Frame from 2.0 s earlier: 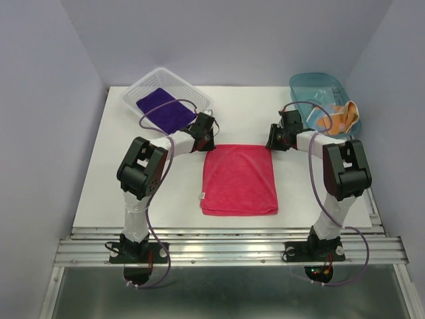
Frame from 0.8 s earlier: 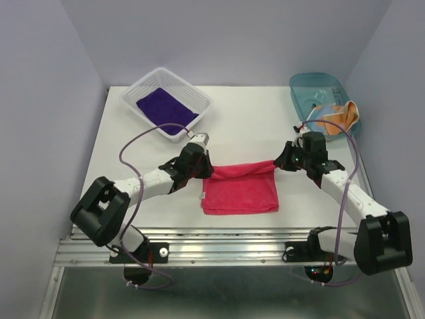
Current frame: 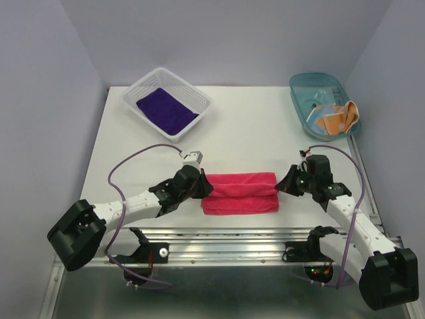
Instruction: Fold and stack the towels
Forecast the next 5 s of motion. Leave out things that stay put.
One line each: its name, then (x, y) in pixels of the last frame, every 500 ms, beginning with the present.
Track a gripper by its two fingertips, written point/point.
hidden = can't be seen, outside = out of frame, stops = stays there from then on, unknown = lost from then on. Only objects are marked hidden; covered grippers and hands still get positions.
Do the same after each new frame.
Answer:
pink-red towel: (240, 194) (240, 195) (240, 195) (240, 195) (240, 195) (240, 195) (238, 193) (229, 178) (204, 150) (187, 119) (184, 108)
robot's left gripper: (211, 187)/(212, 187) (211, 189)/(211, 189) (208, 197)/(209, 197) (199, 205)/(216, 205) (193, 202)/(212, 200) (200, 200)/(215, 199) (212, 194)/(212, 194) (203, 163)/(203, 163) (189, 131)/(189, 131) (181, 101)/(181, 101) (171, 81)/(171, 81)
robot's right gripper: (275, 187)/(275, 187) (277, 189)/(277, 189) (275, 192)/(275, 192) (271, 195)/(283, 202) (270, 189)/(287, 197) (270, 186)/(287, 194) (269, 183)/(287, 190) (271, 178)/(288, 183) (272, 175)/(290, 181) (275, 175)/(293, 182) (277, 176)/(296, 183)

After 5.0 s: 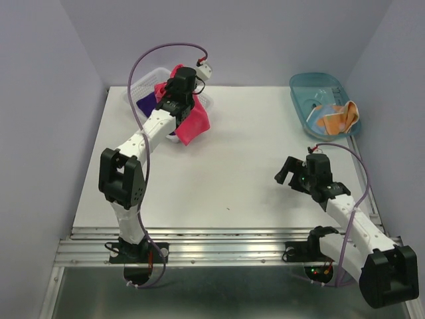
pink-red towel: (183, 107) (179, 111) (169, 108) stops
orange polka-dot towel: (334, 118) (334, 118) (334, 118) (334, 118) (334, 118) (334, 118) (333, 119) (333, 119) (341, 76) (268, 110) (261, 163)
robot's left gripper: (171, 81)/(171, 81) (160, 89)/(160, 89) (157, 86)/(157, 86) (149, 82)/(161, 96) (138, 64)/(158, 74) (163, 108)/(184, 106) (153, 121)/(174, 116) (151, 125)/(172, 119) (153, 122)/(174, 117) (154, 133)/(173, 126) (175, 151)/(193, 144)
robot's right gripper: (277, 176)/(296, 183) (277, 180)/(296, 188) (277, 176)/(296, 185) (277, 174)/(296, 182) (290, 139)/(311, 150) (327, 101)/(346, 115) (324, 114)/(340, 124) (331, 122)/(331, 122) (351, 44)/(351, 44) (299, 70)/(299, 70) (296, 152)/(314, 164)

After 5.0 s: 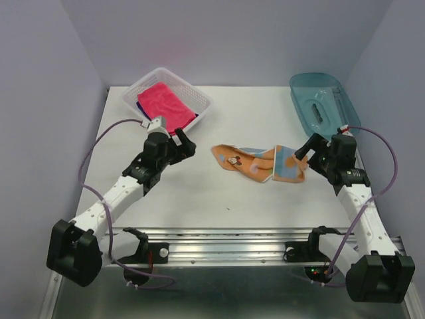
orange polka-dot towel: (261, 163) (262, 163) (262, 163) (260, 162) (251, 164) (232, 154) (232, 142) (256, 70) (255, 158) (248, 174) (246, 175)
robot's left gripper: (175, 151)/(193, 144) (194, 154)/(213, 149) (205, 151)/(221, 150) (215, 147)/(215, 147) (211, 151)/(211, 151) (199, 121)/(199, 121) (199, 97)/(199, 97) (206, 53)/(206, 53) (189, 162)/(195, 159) (180, 172)/(200, 165) (205, 172)/(224, 170)
robot's right gripper: (296, 152)/(314, 164) (285, 173)/(304, 183) (256, 189)/(277, 190) (250, 172)/(266, 174) (256, 160)/(256, 160) (249, 144)/(249, 144) (248, 121)/(248, 121) (276, 59)/(276, 59) (264, 186)/(276, 194) (270, 173)/(287, 182) (264, 166)/(283, 172)

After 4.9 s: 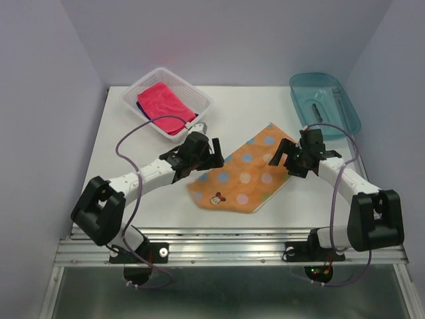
orange polka-dot towel: (248, 174) (242, 178) (240, 181) (239, 182) (239, 182) (235, 182) stops
robot's left gripper: (203, 163)/(222, 160) (204, 195)/(223, 194) (207, 189)/(227, 191) (227, 119)/(249, 123) (214, 124)/(234, 127) (213, 124)/(232, 126) (223, 127)/(241, 130) (223, 130)/(240, 134) (224, 133)/(234, 136) (223, 131)/(232, 133) (230, 130)/(230, 130)
robot's right gripper: (269, 164)/(287, 172) (247, 174)/(267, 176) (233, 180)/(252, 176) (277, 152)/(297, 161) (254, 148)/(273, 149) (230, 158)/(245, 150) (257, 138)/(278, 138) (270, 146)/(292, 150) (272, 146)/(293, 150) (271, 148)/(292, 152) (270, 154)/(290, 159)

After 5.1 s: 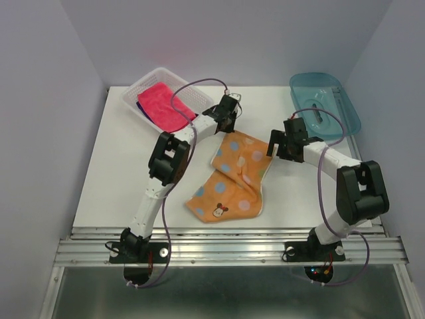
orange polka-dot towel: (234, 179) (234, 179) (235, 176) (236, 173) (244, 134) (242, 109) (238, 106) (243, 91) (247, 149) (247, 171) (242, 160)
robot's left gripper: (230, 130)/(230, 130) (228, 131)/(228, 131) (227, 132)/(227, 132) (224, 119)/(224, 119) (217, 92)/(217, 92) (192, 59)/(192, 59) (204, 53)/(204, 53) (195, 66)/(195, 66) (198, 105)/(198, 105) (214, 103)/(214, 103) (217, 100)/(217, 100)
robot's right gripper: (270, 153)/(291, 158) (271, 146)/(286, 149) (276, 148)/(277, 148) (277, 126)/(277, 126) (282, 86)/(282, 86) (300, 49)/(300, 49) (283, 52)/(283, 52) (301, 65)/(301, 65) (316, 96)/(316, 96) (292, 105)/(292, 105) (278, 109)/(278, 109)

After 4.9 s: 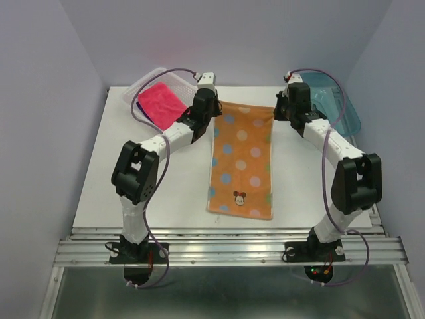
orange polka-dot towel: (242, 160) (241, 156) (241, 165) (241, 175) (240, 184) stops
robot's left gripper: (216, 102)/(216, 102) (218, 96)/(218, 96) (213, 117)/(213, 117) (210, 148)/(210, 148) (208, 160)/(208, 160) (207, 172)/(207, 172) (208, 183)/(208, 183) (209, 192)/(209, 192) (198, 199)/(213, 198) (197, 164)/(217, 161) (203, 154)/(219, 154)
robot's right gripper: (278, 110)/(278, 110) (276, 105)/(276, 105) (275, 126)/(275, 126) (274, 149)/(274, 149) (274, 164)/(274, 164) (272, 177)/(272, 177) (269, 195)/(269, 195) (267, 198)/(269, 199) (263, 199)/(276, 206) (268, 170)/(285, 178) (267, 163)/(286, 169)

